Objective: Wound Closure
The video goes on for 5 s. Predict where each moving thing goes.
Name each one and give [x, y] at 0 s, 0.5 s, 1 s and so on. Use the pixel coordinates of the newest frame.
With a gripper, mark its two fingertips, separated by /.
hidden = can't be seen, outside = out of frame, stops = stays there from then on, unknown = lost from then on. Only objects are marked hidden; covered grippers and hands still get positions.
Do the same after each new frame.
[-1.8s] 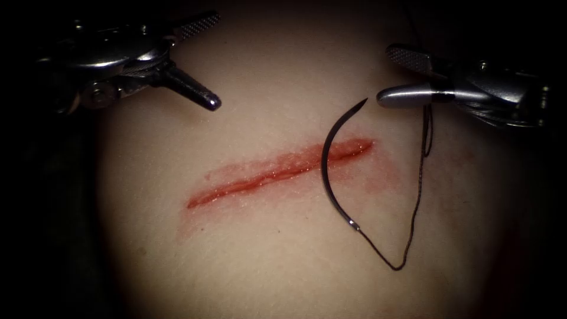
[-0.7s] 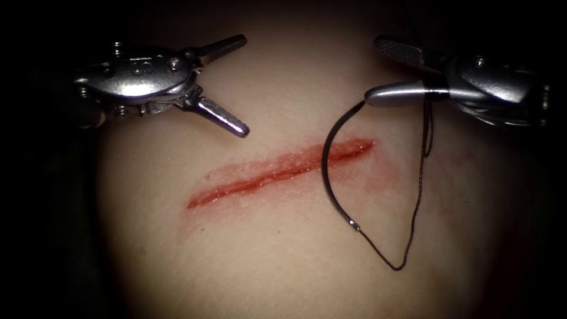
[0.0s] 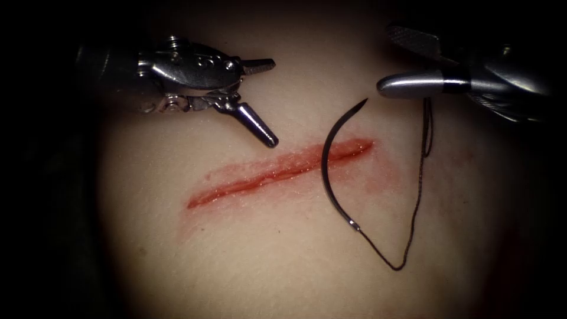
curved suture needle: [337, 163] [337, 163] [337, 163] [337, 164] [342, 165] [361, 171] [369, 174] [369, 174] [369, 180] [367, 192] [365, 197]
black suture thread: [411, 170] [411, 170] [411, 170] [412, 170] [409, 169] [393, 162] [388, 159] [390, 158] [387, 158] [379, 160] [376, 161]
left gripper: [274, 64]/[276, 144] [334, 51]/[303, 136] [353, 72]/[313, 129] [352, 103]/[319, 133] [355, 126]/[322, 137] [373, 118]/[312, 140] [385, 104]/[331, 148] [381, 105]/[365, 152] [373, 125]/[385, 155] [384, 134]/[395, 171] [390, 148]/[396, 184]
right gripper: [388, 29]/[377, 86] [392, 27]/[383, 82] [394, 27]/[384, 80] [394, 28]/[383, 81] [393, 28]/[382, 81] [394, 26]/[384, 79] stops

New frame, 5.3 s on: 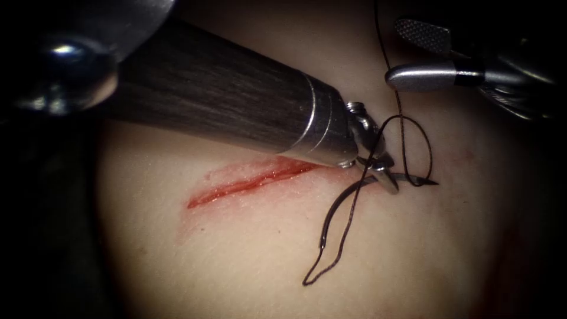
curved suture needle: [365, 197] [358, 187] [336, 151] [271, 117] [278, 98] [284, 79] [292, 67] [306, 81] [319, 91] [322, 89] [328, 93]
black suture thread: [376, 161] [368, 155] [359, 154] [343, 145] [339, 138] [335, 131] [330, 128] [321, 141] [311, 153] [306, 160] [314, 159]
left gripper: [393, 165]/[395, 192] [392, 174]/[389, 182] [366, 128]/[363, 136] [298, 86]/[291, 94] [303, 61]/[301, 70] [308, 35]/[311, 46] [314, 18]/[321, 30] [324, 32]/[332, 46] [332, 42]/[341, 59] [335, 40]/[345, 57] [338, 40]/[353, 67]
right gripper: [396, 24]/[386, 77] [397, 21]/[389, 74] [409, 11]/[402, 63] [406, 16]/[400, 63] [386, 46]/[380, 86] [366, 77]/[360, 110] [349, 102]/[343, 129] [343, 108]/[333, 133] [333, 121]/[320, 143] [316, 149]/[299, 171] [307, 150]/[293, 169]

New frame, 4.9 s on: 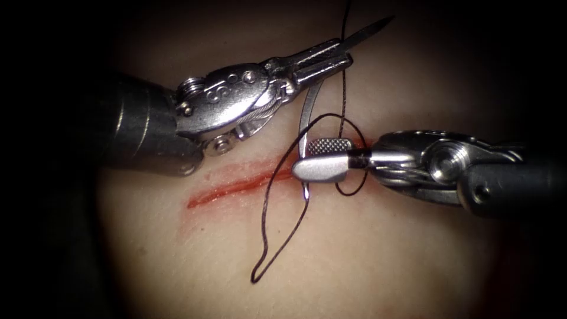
curved suture needle: [327, 92] [334, 98] [375, 93] [382, 98] [339, 116] [306, 140] [294, 142] [285, 139] [271, 127] [271, 121] [253, 143]
black suture thread: [312, 159] [322, 159] [372, 134] [406, 94] [381, 76] [357, 68] [348, 70] [325, 80] [302, 92] [319, 84] [329, 109]
left gripper: [341, 43]/[352, 60] [324, 27]/[356, 95] [266, 59]/[283, 87] [241, 118]/[244, 111] [251, 129]/[259, 118] [283, 143]/[288, 137] [293, 154]/[299, 149] [286, 156]/[290, 152] [270, 147]/[272, 141] [281, 144]/[274, 135] [264, 167]/[256, 159]
right gripper: [309, 147]/[293, 169] [299, 159]/[291, 167] [356, 130]/[351, 138] [393, 88]/[391, 96] [369, 76]/[368, 88] [340, 79]/[342, 91] [338, 77]/[343, 99] [350, 49]/[360, 107] [403, 21]/[397, 78] [421, 22]/[419, 61] [426, 11]/[441, 46]

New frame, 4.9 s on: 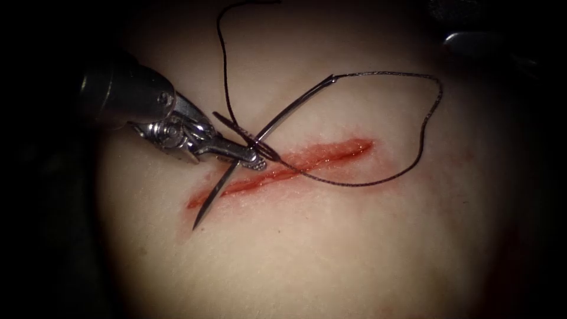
curved suture needle: [253, 142] [251, 148] [249, 157] [255, 150] [274, 146] [289, 144] [293, 139] [288, 130] [281, 125] [279, 123] [335, 97]
black suture thread: [328, 106] [332, 119] [336, 131] [333, 120] [326, 114] [334, 111] [335, 103] [330, 93] [324, 89] [322, 87] [318, 98]
left gripper: [265, 166]/[256, 157] [261, 174]/[254, 165] [258, 183]/[252, 174] [265, 172]/[259, 164] [283, 168]/[277, 159] [298, 167]/[291, 158] [300, 161]/[293, 152] [296, 153]/[288, 143] [291, 148]/[283, 138] [289, 147]/[281, 137] [259, 120]/[231, 104]
right gripper: [430, 7]/[445, 41] [413, 28]/[424, 65] [397, 44]/[403, 81] [366, 66]/[367, 105] [345, 71]/[345, 113] [323, 76]/[322, 119] [306, 62]/[305, 102] [300, 58]/[298, 97] [303, 53]/[302, 91] [305, 56]/[306, 68] [353, 39]/[348, 53]

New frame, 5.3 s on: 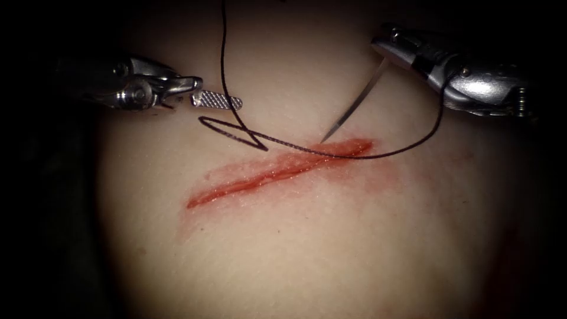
curved suture needle: [369, 82] [353, 65] [338, 49] [299, 43] [279, 60] [265, 79] [256, 85] [242, 100] [230, 121] [226, 135] [228, 135]
black suture thread: [315, 105] [328, 120] [341, 135] [335, 137] [331, 143] [329, 149] [328, 148] [323, 148] [319, 152] stops
left gripper: [241, 104]/[201, 83] [238, 118]/[214, 117] [235, 132]/[228, 150] [301, 215]/[300, 236] [256, 185]/[243, 220] [198, 150]/[177, 190] [215, 210]/[214, 217] [224, 215]/[225, 222] [231, 214]/[233, 221] [242, 215]/[244, 222] [247, 217]/[248, 225]
right gripper: [383, 29]/[373, 43] [372, 16]/[363, 28] [361, 3]/[352, 12] [316, 0]/[309, 6] [292, 11]/[286, 23] [277, 22]/[272, 41] [263, 29]/[261, 51] [235, 55]/[238, 77] [218, 83]/[223, 103] [213, 96]/[218, 116] [215, 95]/[219, 115]

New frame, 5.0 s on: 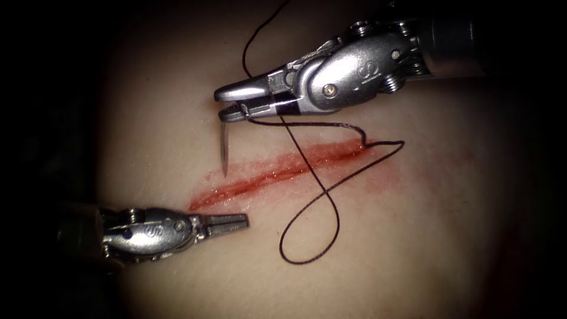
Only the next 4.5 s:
curved suture needle: [228, 135] [226, 137] [221, 144] [219, 149] [219, 155] [216, 165] [213, 177] [210, 189] [211, 190] [215, 182]
black suture thread: [316, 155] [312, 158] [309, 161] [308, 163] [306, 166] [304, 171] [303, 174] stops
left gripper: [247, 217]/[248, 225] [248, 222]/[249, 230] [248, 224]/[248, 231] [247, 223]/[248, 231] [246, 223]/[246, 231] [245, 224]/[245, 231] [245, 225]/[245, 232] [245, 226]/[245, 234] [245, 230]/[246, 238] [247, 237]/[247, 245]
right gripper: [215, 95]/[219, 115] [208, 101]/[213, 121] [198, 110]/[204, 129] [196, 115]/[201, 134] [193, 126]/[200, 143] [188, 143]/[196, 158] [187, 157]/[195, 171] [186, 172]/[194, 184] [188, 172]/[196, 184] [192, 163]/[200, 176]

